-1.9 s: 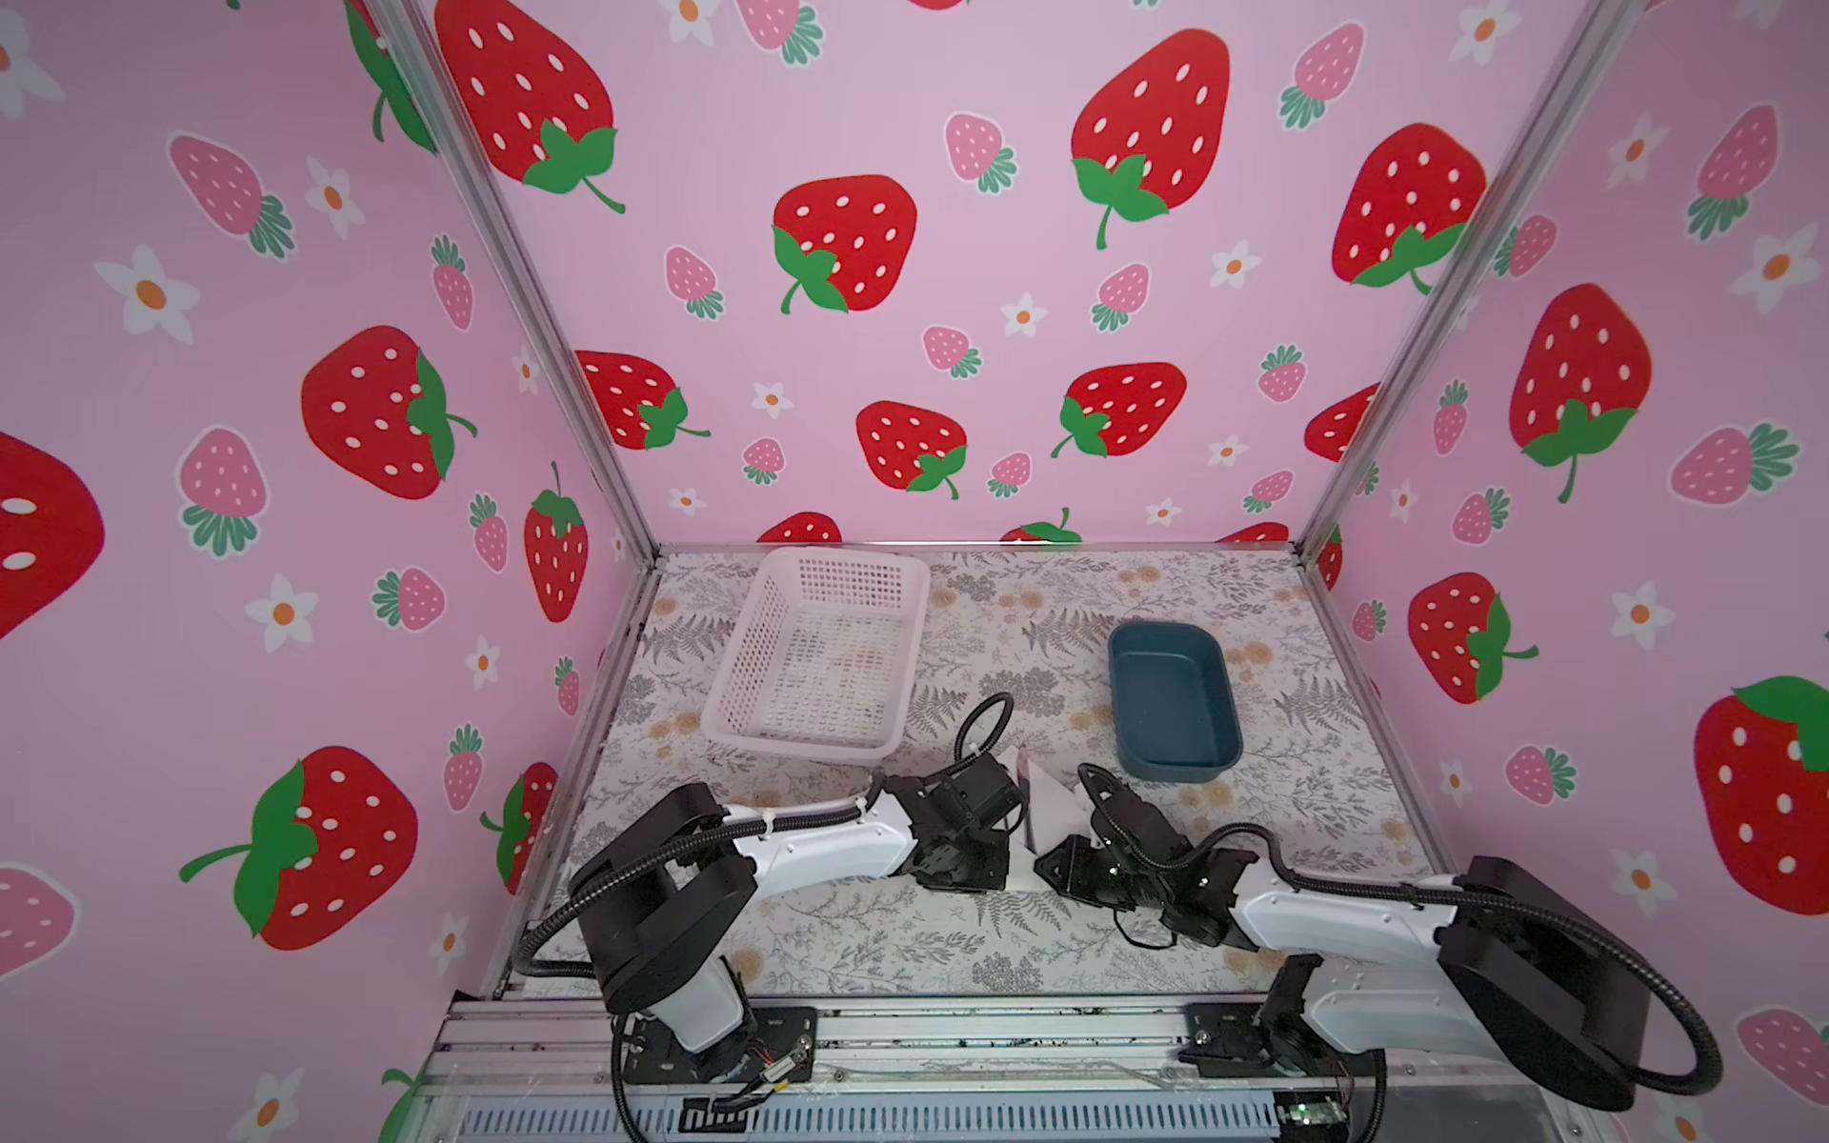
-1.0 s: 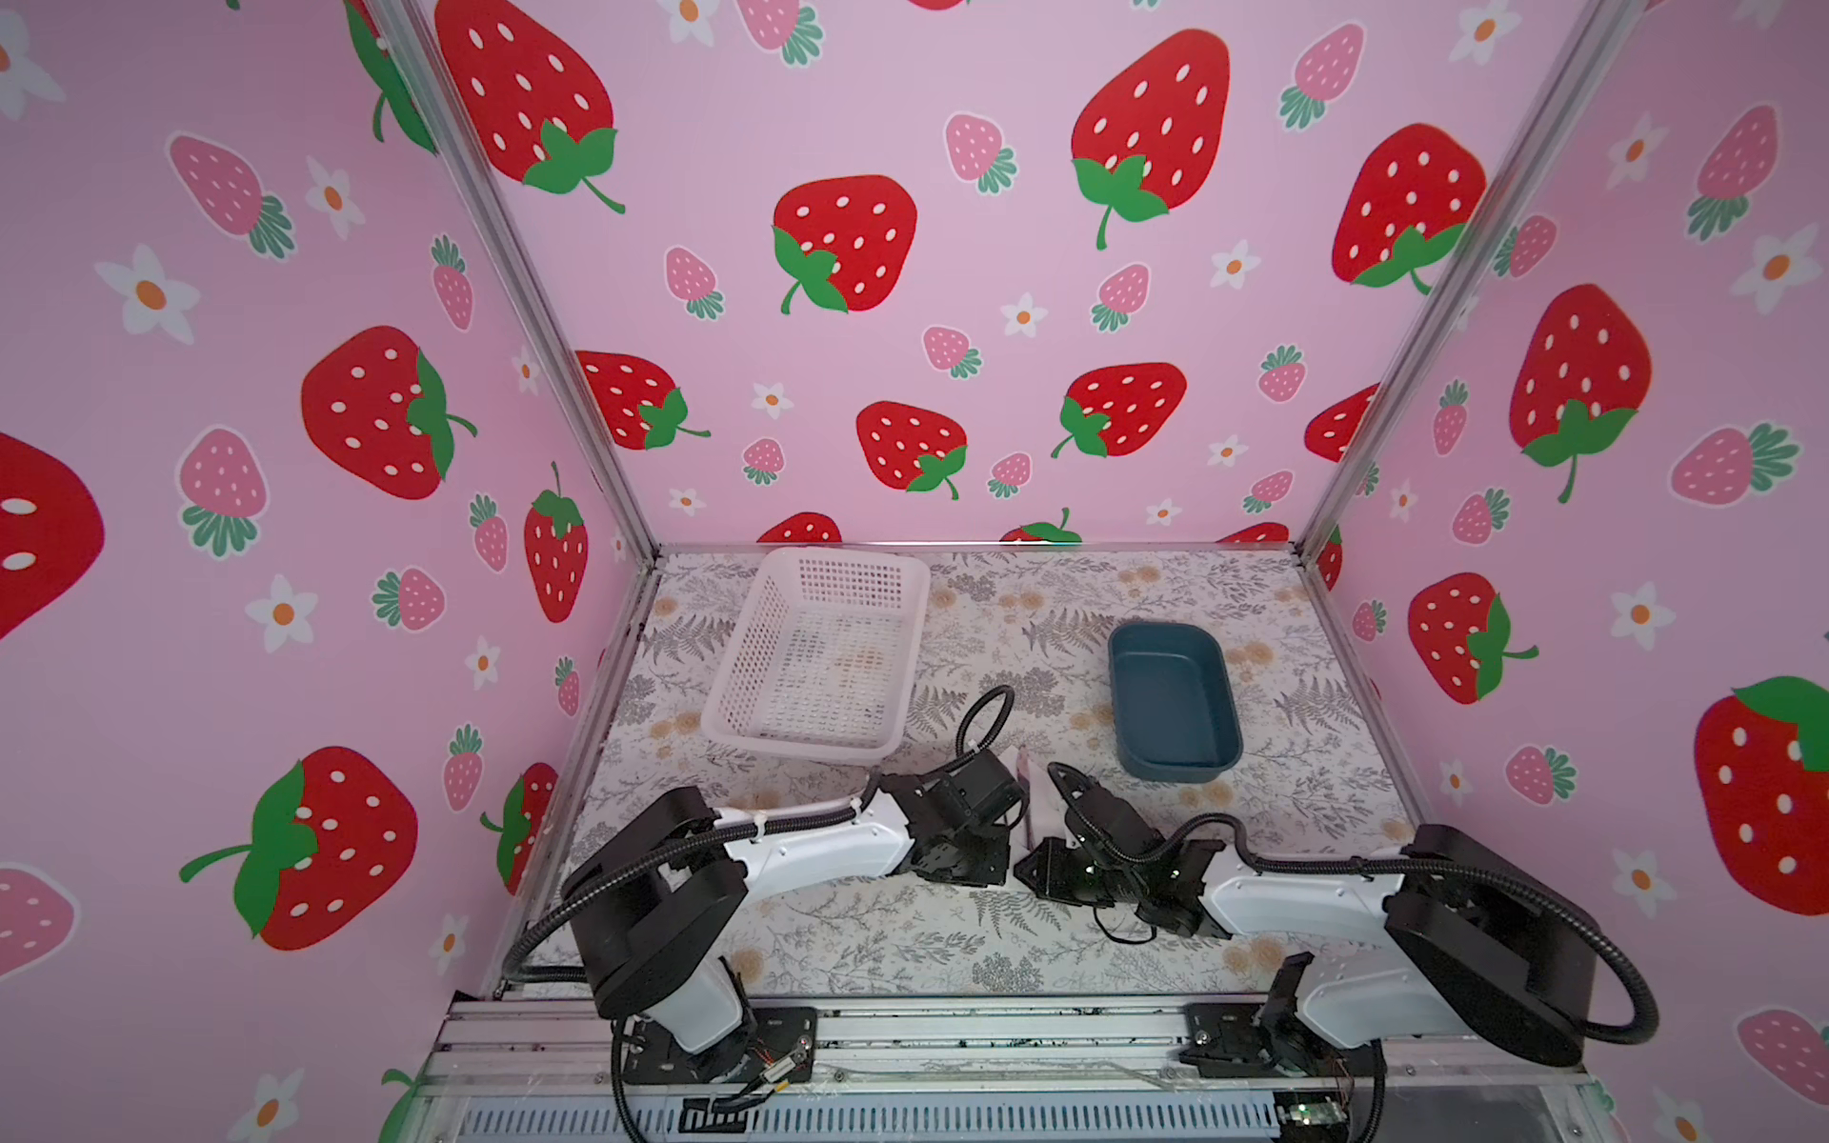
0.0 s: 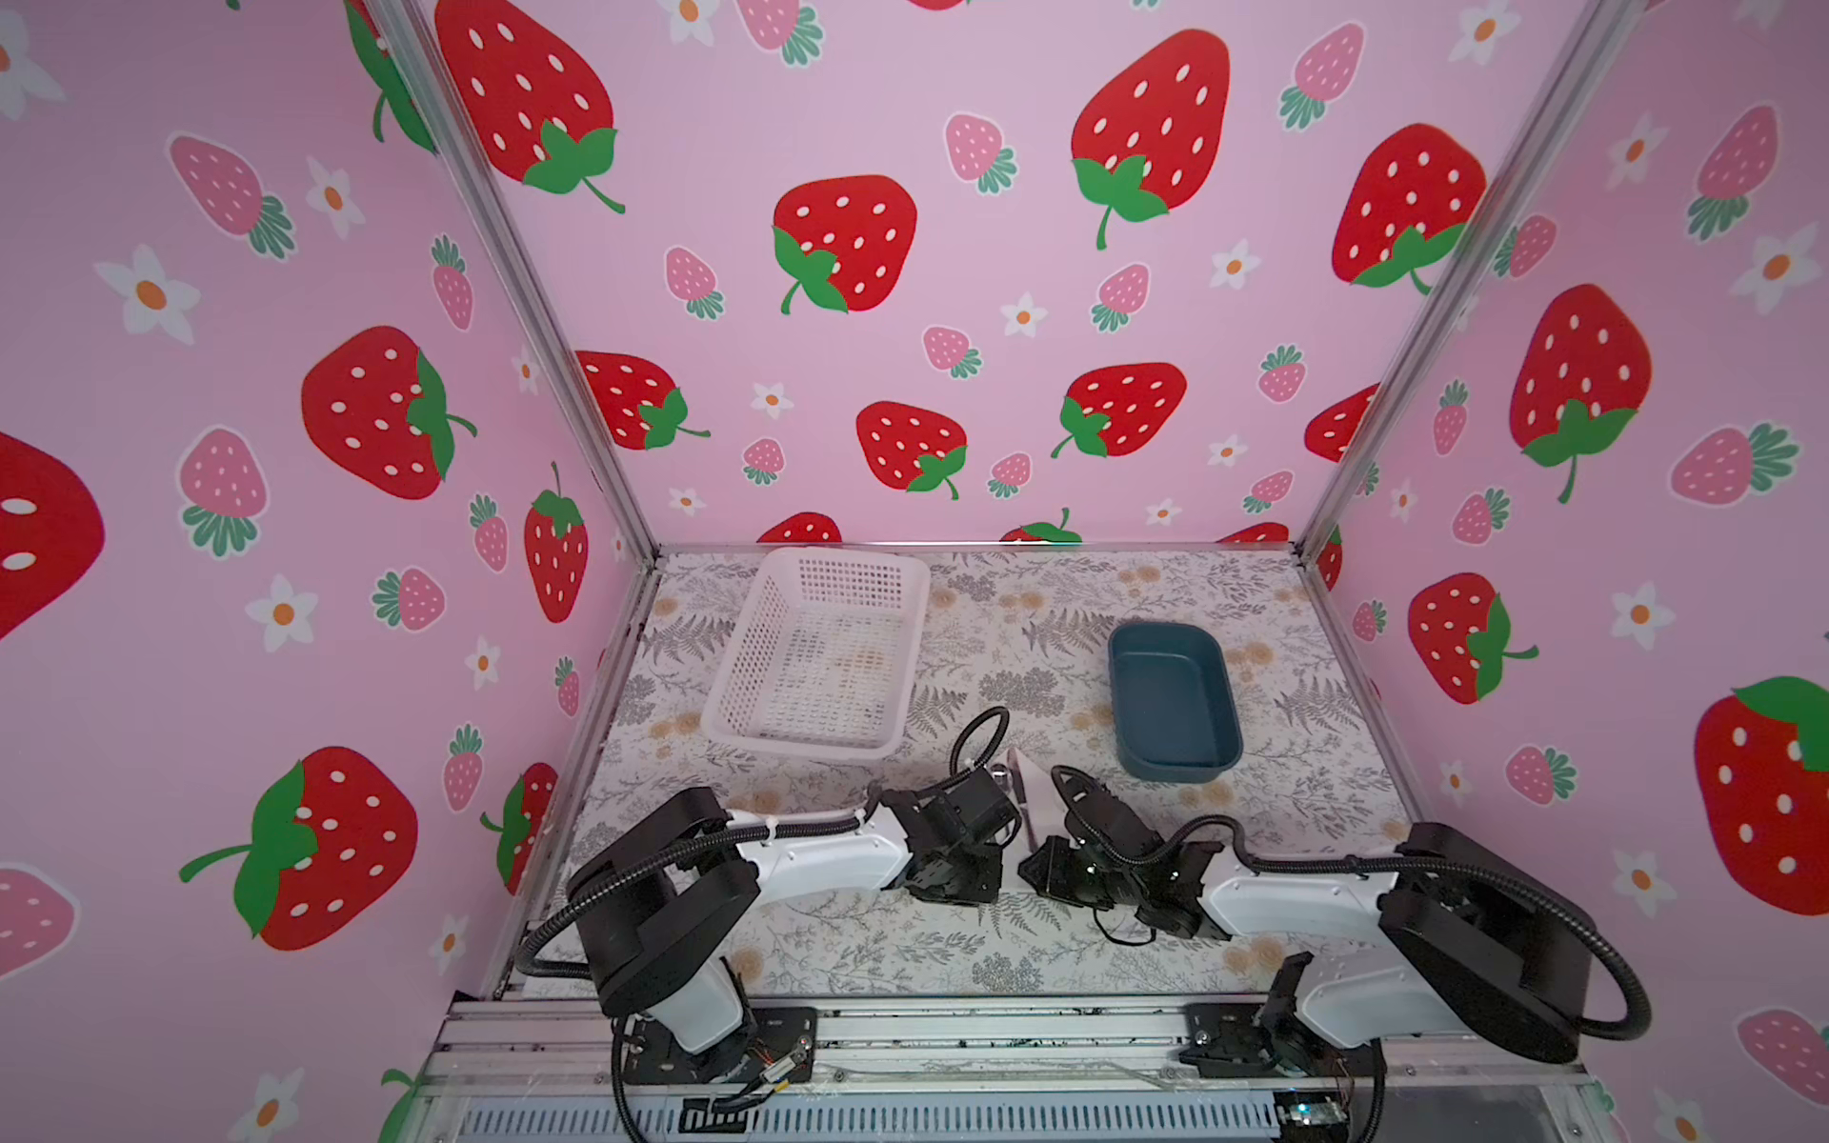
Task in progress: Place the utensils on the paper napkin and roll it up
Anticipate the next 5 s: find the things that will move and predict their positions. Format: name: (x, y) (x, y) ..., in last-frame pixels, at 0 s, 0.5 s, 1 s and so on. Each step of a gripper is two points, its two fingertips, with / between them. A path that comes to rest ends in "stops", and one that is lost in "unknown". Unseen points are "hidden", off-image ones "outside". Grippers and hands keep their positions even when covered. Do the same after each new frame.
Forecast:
robot's left gripper: (979, 888)/(981, 888) (973, 873)/(979, 874) (1020, 863)/(1021, 863) (1030, 875)/(1030, 875) stops
robot's right gripper: (1014, 865)/(1021, 868) (1014, 865)/(1021, 868) (1017, 857)/(1024, 861) (1066, 840)/(1076, 847) (1097, 838)/(1112, 852) (1093, 832)/(1110, 848) (1079, 833)/(1094, 849) (1062, 845)/(1076, 865) (1062, 844)/(1074, 870) (1076, 815)/(1088, 840) (1067, 825)/(1079, 840)

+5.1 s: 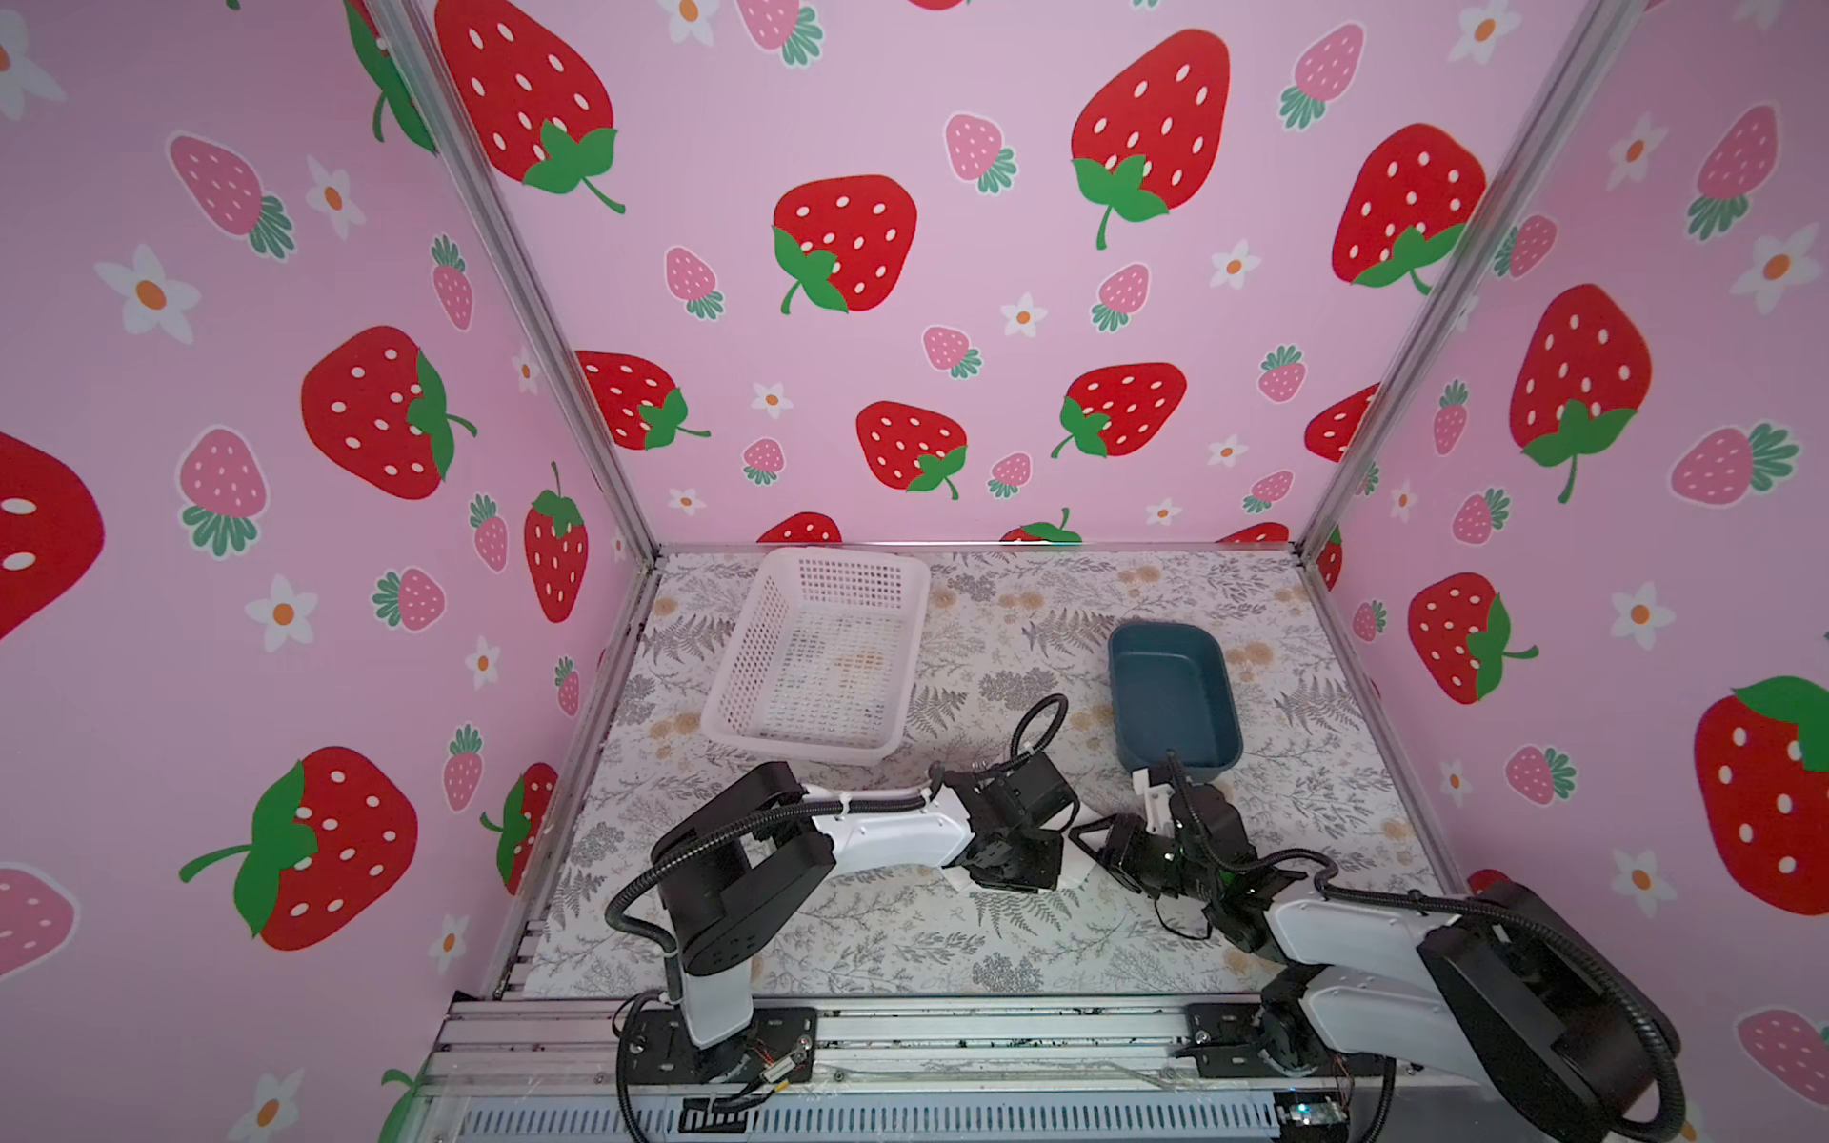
white paper napkin: (1026, 829) (1021, 829) (1016, 829) (1011, 829) (1002, 829) stops
robot's left gripper: (1043, 880)/(1043, 881) (1043, 879)/(1043, 879) (1043, 877)/(1043, 877) (1024, 872)/(1024, 872) (1000, 865)/(1000, 865) (999, 857)/(999, 857) (975, 829)/(1005, 821) (973, 819)/(1011, 803) (982, 824)/(995, 818) (992, 832)/(994, 831) (983, 836)/(985, 835)
robot's right gripper: (1068, 830)/(1079, 843) (1067, 830)/(1070, 833) (1040, 829)/(1041, 830) (1034, 829)/(1035, 829) (1018, 820)/(1020, 821) (1008, 830)/(1013, 833) (997, 843)/(1014, 847) (993, 849)/(1014, 853) (993, 850)/(1013, 853) (1020, 839)/(1030, 842) (1024, 858)/(1029, 860)

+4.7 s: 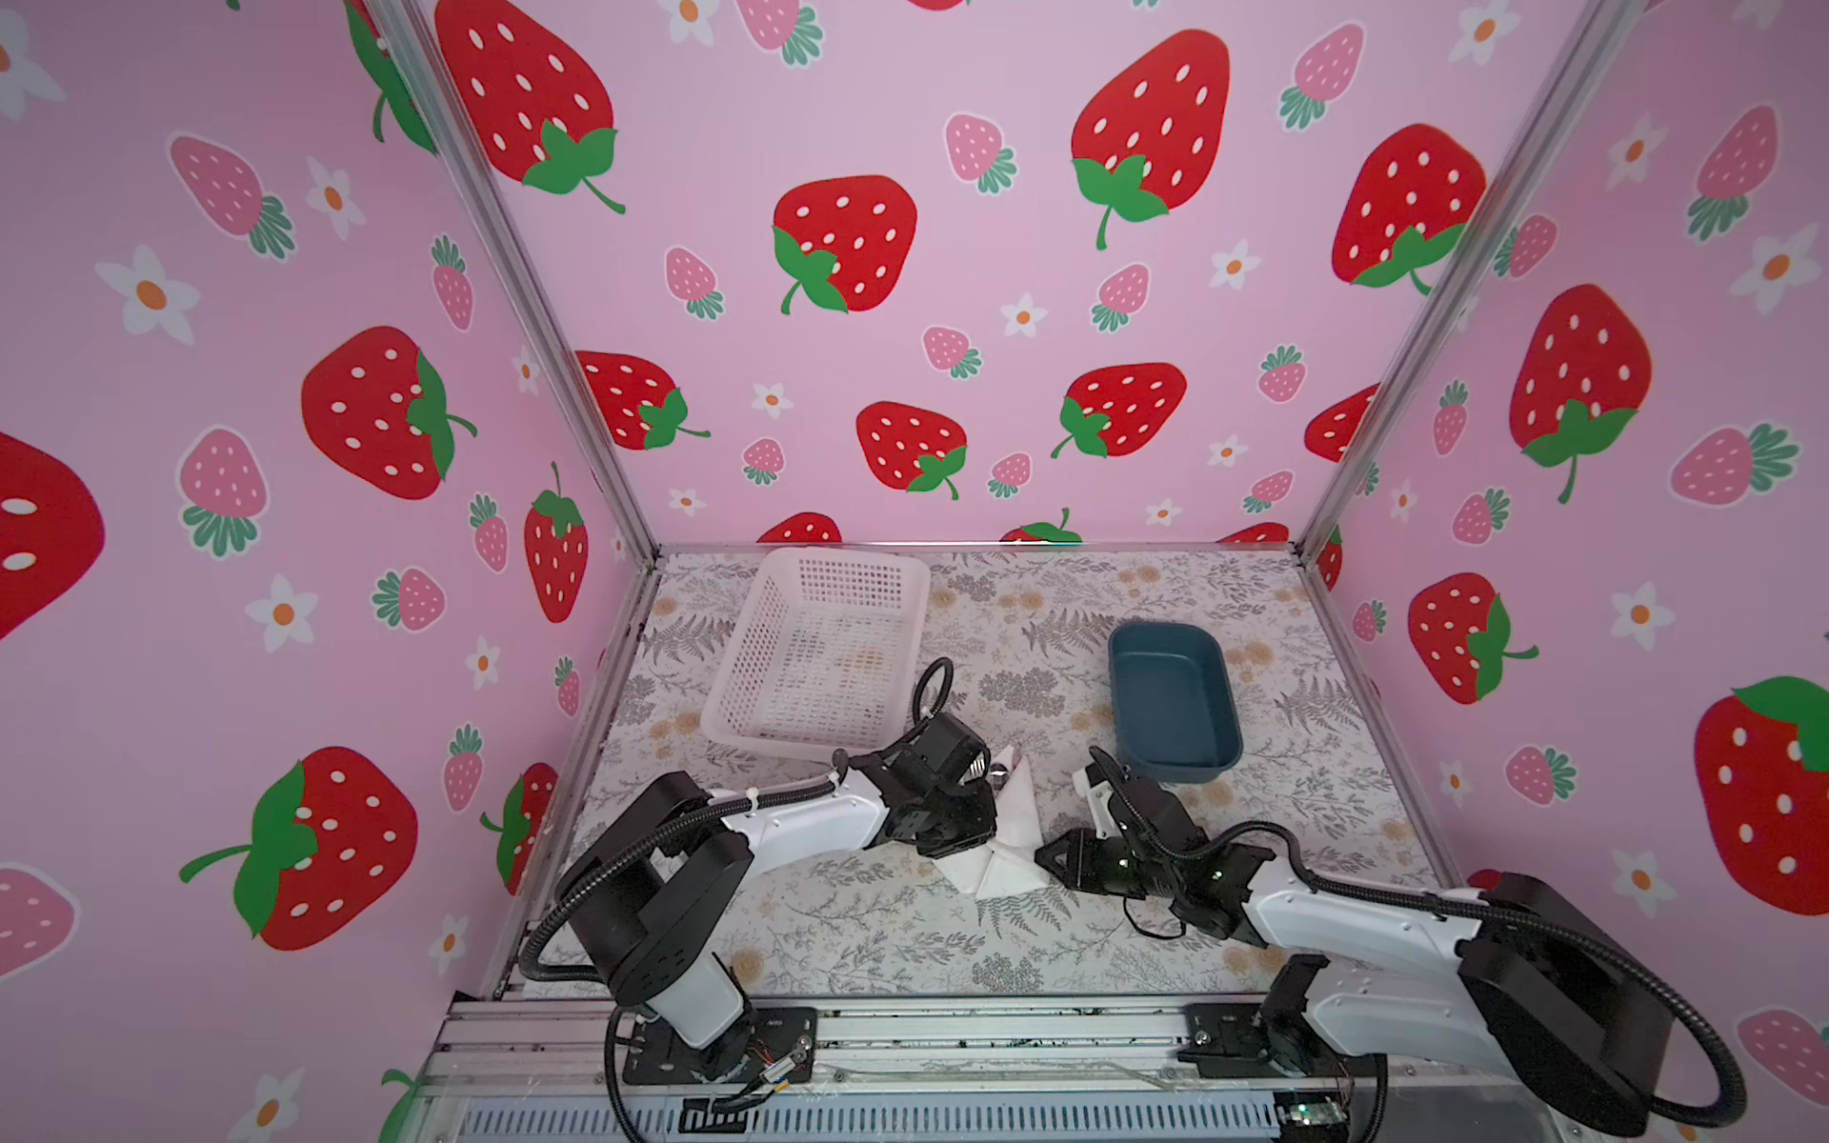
robot's left gripper: (992, 832)/(993, 832) (986, 833)/(988, 832) (984, 834)/(986, 833) (986, 830)/(988, 830) (985, 833)/(987, 833) (984, 833)/(987, 833) (984, 833)/(986, 832) (983, 833)/(987, 832) (949, 816)/(985, 808) (908, 856)/(941, 847) (918, 856)/(947, 848)
robot's right gripper: (1030, 852)/(1037, 854) (1022, 863)/(1027, 864) (1017, 868)/(1022, 870) (1027, 874)/(1032, 876) (1025, 873)/(1030, 875) (1017, 874)/(1021, 875) (1010, 867)/(1015, 869) stops

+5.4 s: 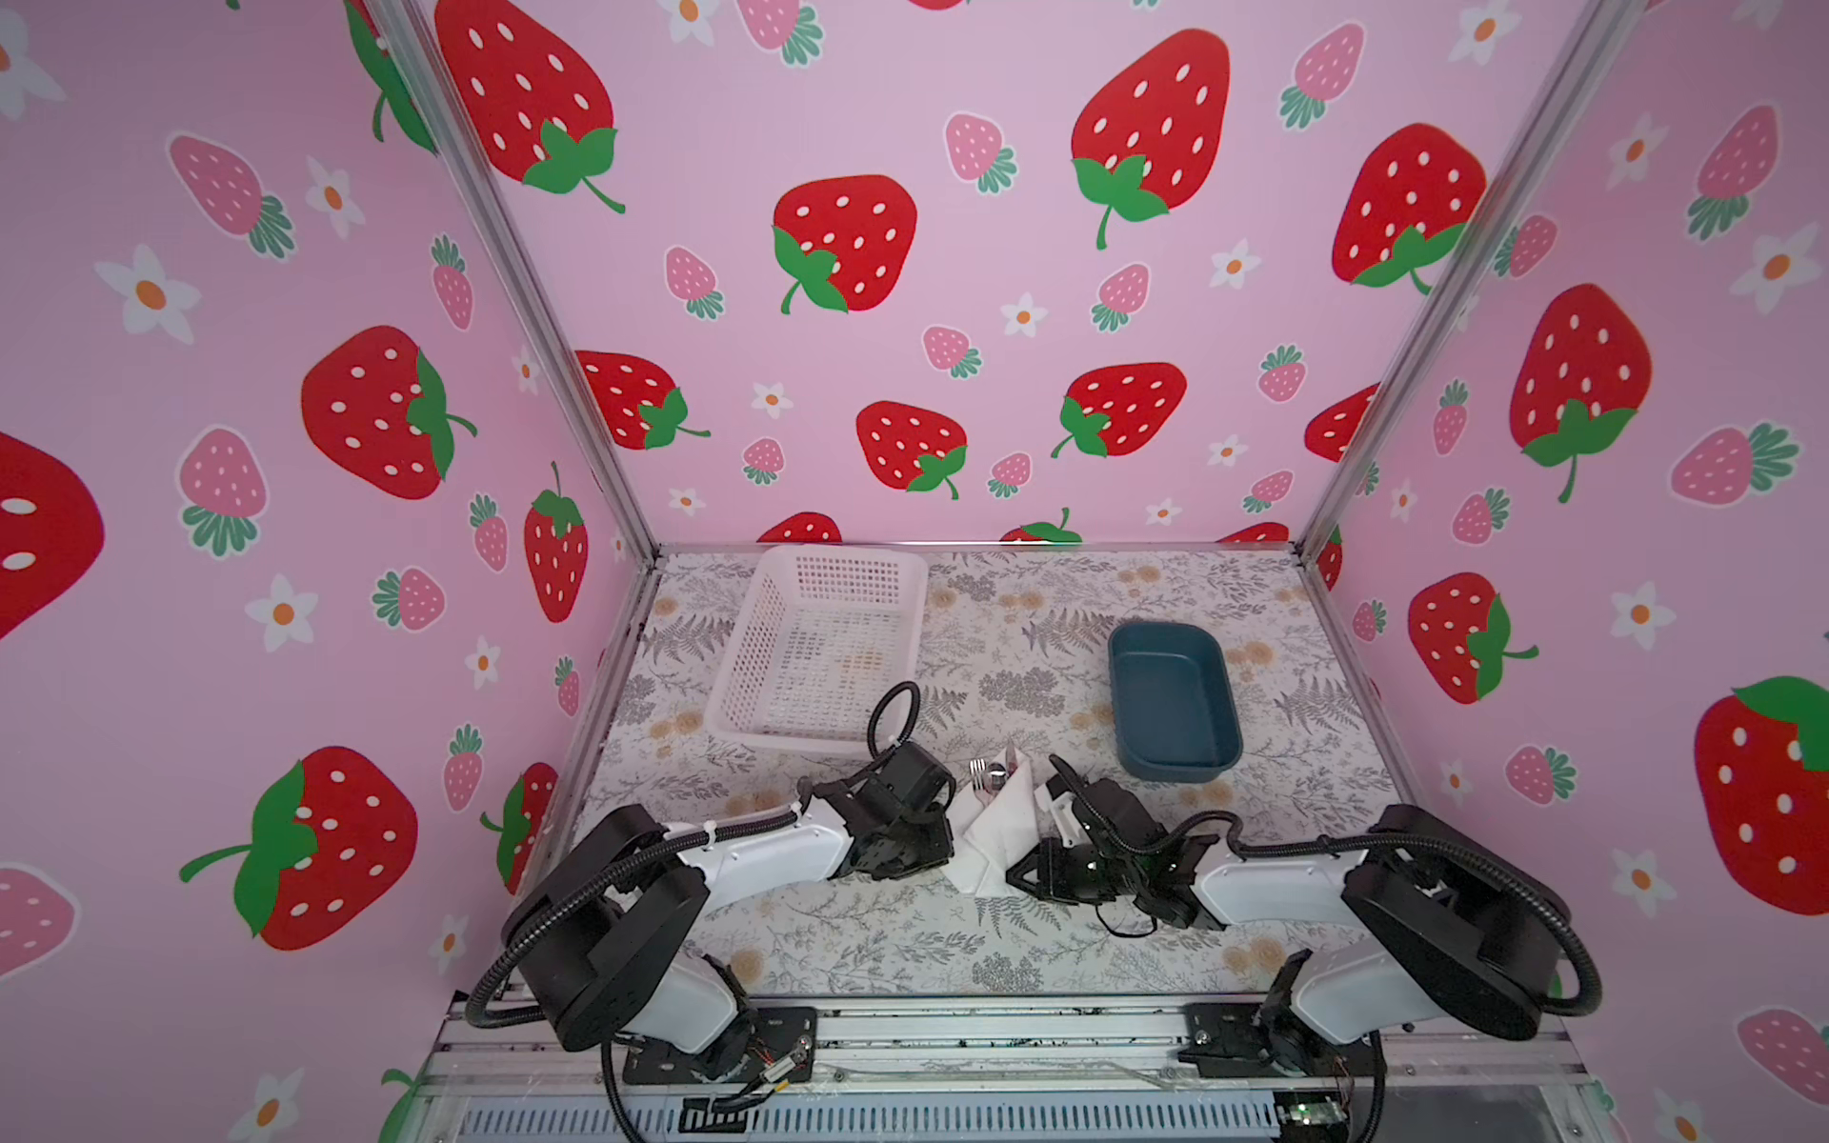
white paper napkin: (992, 826) (994, 826) (1003, 826) (1014, 823) (1021, 823) (1024, 823) stops
robot's left gripper: (930, 854)/(947, 848) (949, 843)/(949, 843) (971, 828)/(971, 828) (1002, 818)/(1003, 818) (1028, 820)/(1029, 820) (1029, 821)/(1029, 821) (1034, 822)/(1034, 822) (1056, 826)/(1056, 825) stops

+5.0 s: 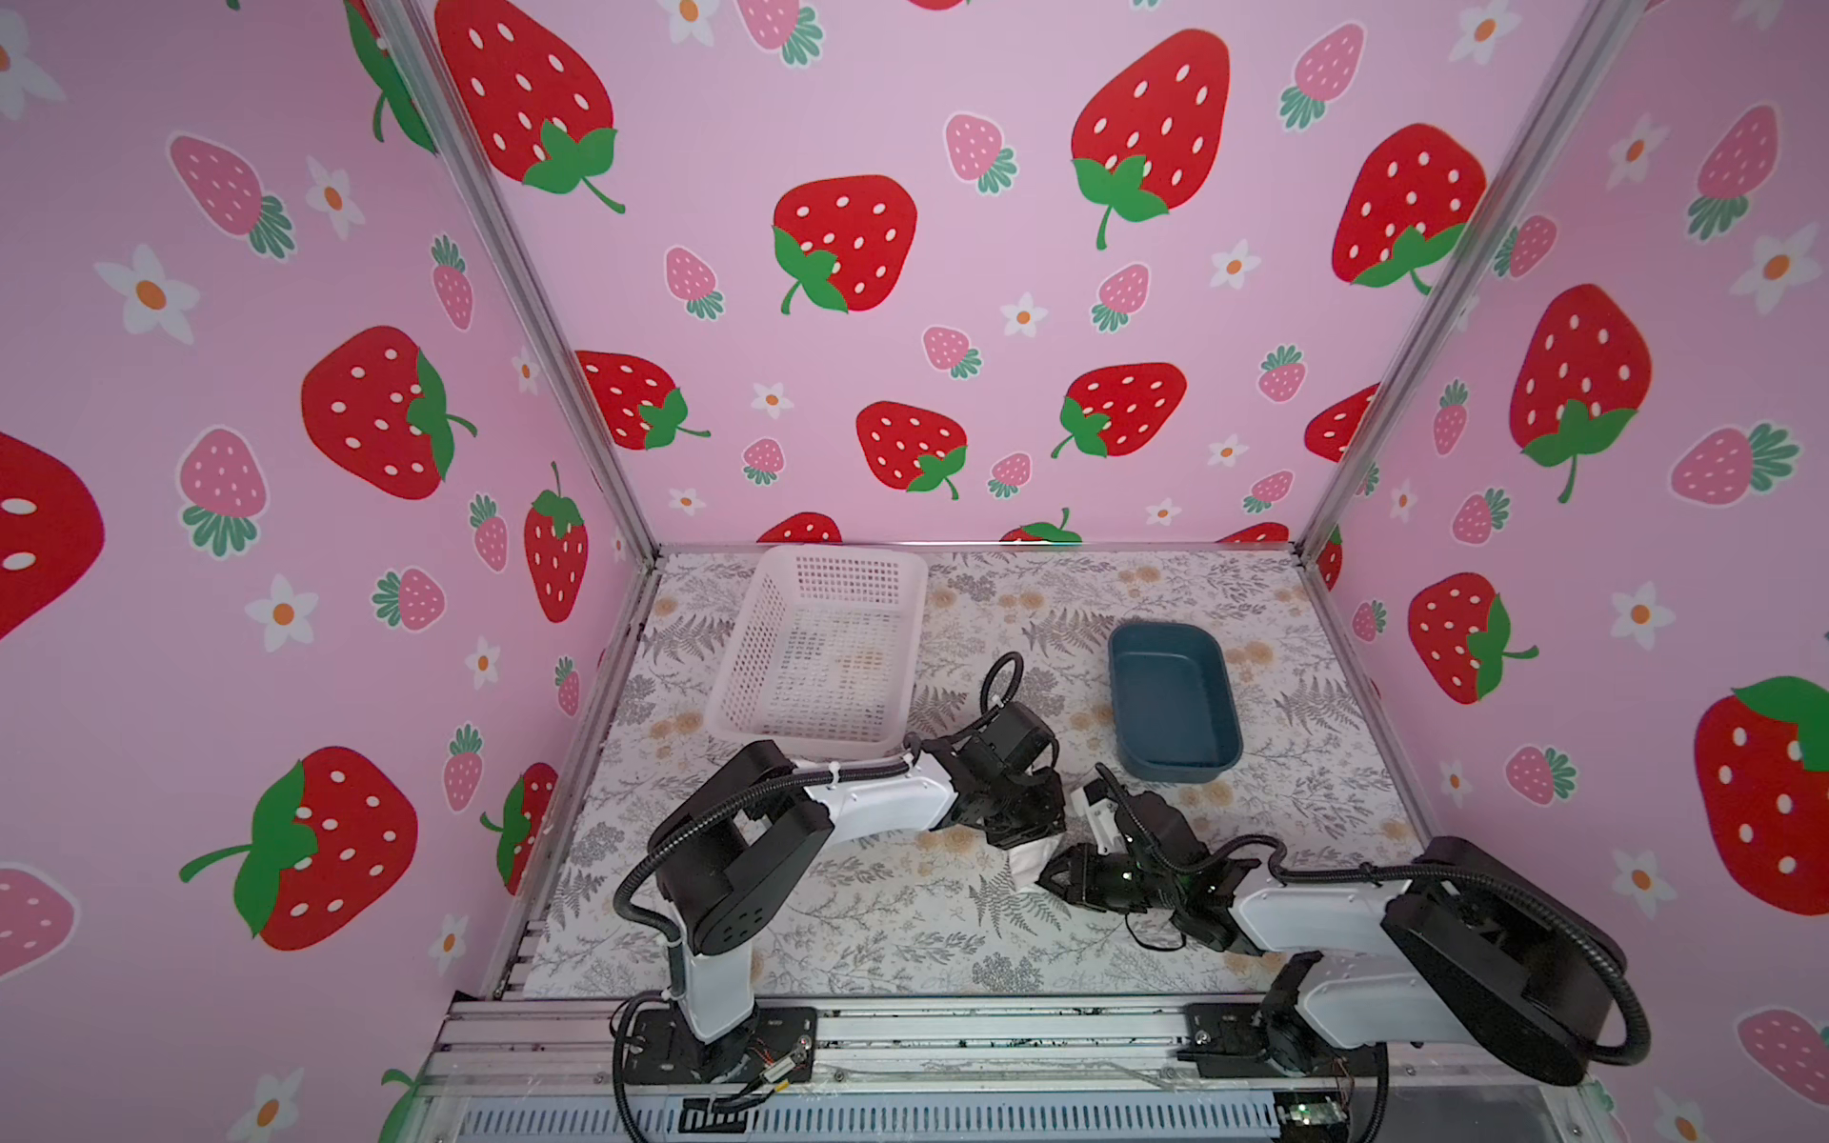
robot's left gripper: (1065, 829)/(1065, 828) (1066, 827)/(1066, 827) (1068, 825)/(1068, 825) (1071, 821)/(1072, 821) (1063, 821)/(1077, 816) (1025, 807)/(1040, 801) (1031, 825)/(1038, 823) stops
robot's right gripper: (1029, 871)/(1035, 874) (1045, 854)/(1061, 863) (1027, 844)/(1055, 858) (1026, 845)/(1048, 854) (1042, 857)/(1049, 860) (1046, 859)/(1048, 860) (1046, 860)/(1048, 861) (1045, 845)/(1058, 854) (1040, 821)/(1051, 828) stops

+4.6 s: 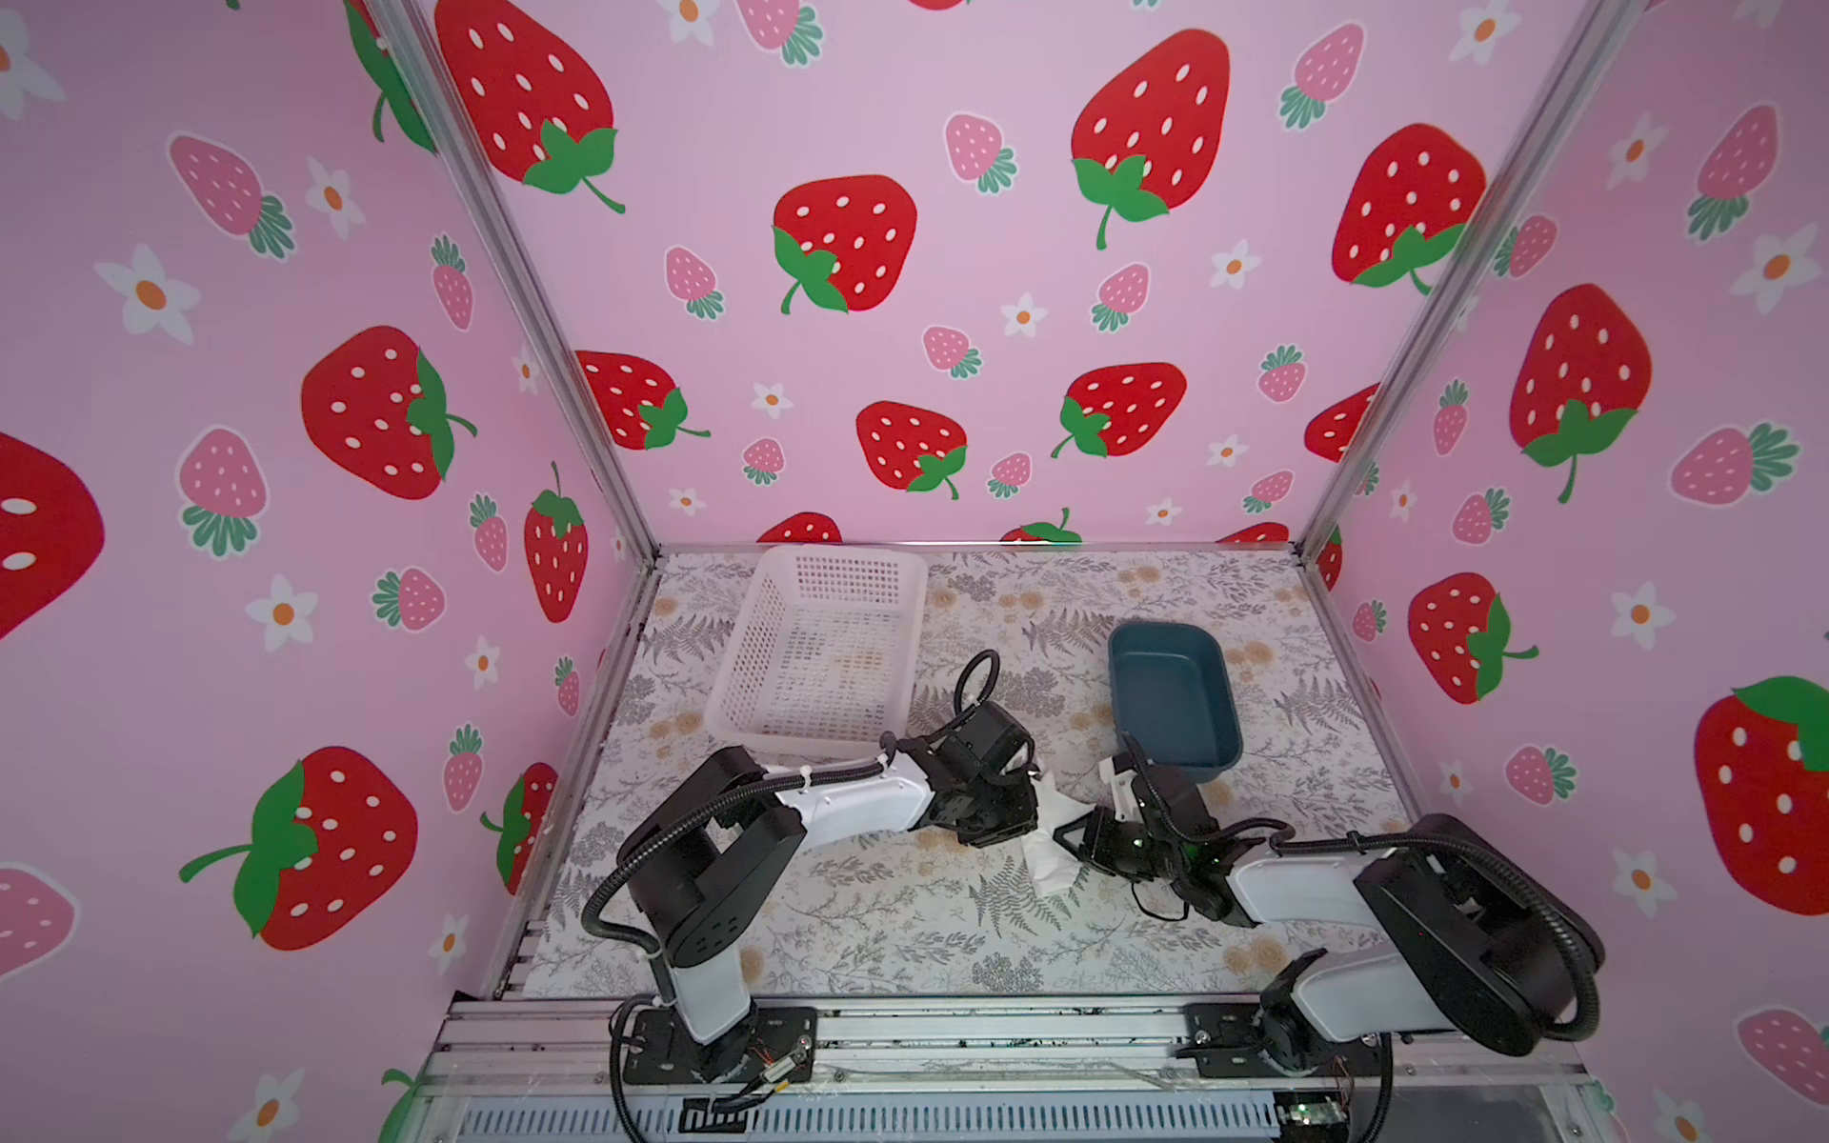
white paper napkin: (1052, 829) (1050, 829) (1049, 829) (1049, 829) (1048, 829) (1044, 827) (1043, 826) (1043, 809) (1043, 780) (1042, 758) (1040, 751)
metal utensils: hidden hidden hidden hidden hidden (1033, 809) (1032, 809) (1030, 788) (1027, 755) (1023, 728) (1017, 716)
robot's left gripper: (1030, 828)/(1037, 825) (1029, 837)/(1035, 835) (1030, 840)/(1036, 838) (1033, 839)/(1038, 837) (1023, 828)/(1032, 825) (998, 828)/(1011, 822) (979, 820)/(1000, 810) (969, 817)/(992, 806) (973, 806)/(1007, 789) (989, 772)/(1019, 758) (1015, 753)/(1034, 740)
robot's right gripper: (1052, 831)/(1054, 832) (1050, 831)/(1054, 834) (1039, 826)/(1050, 833) (1036, 825)/(1041, 829) (1039, 826)/(1041, 827) (1039, 827)/(1041, 828) (1038, 827)/(1040, 828) (1038, 819)/(1039, 820) (1039, 803)/(1040, 803) (1032, 752)/(1033, 752) (1032, 755)/(1032, 755)

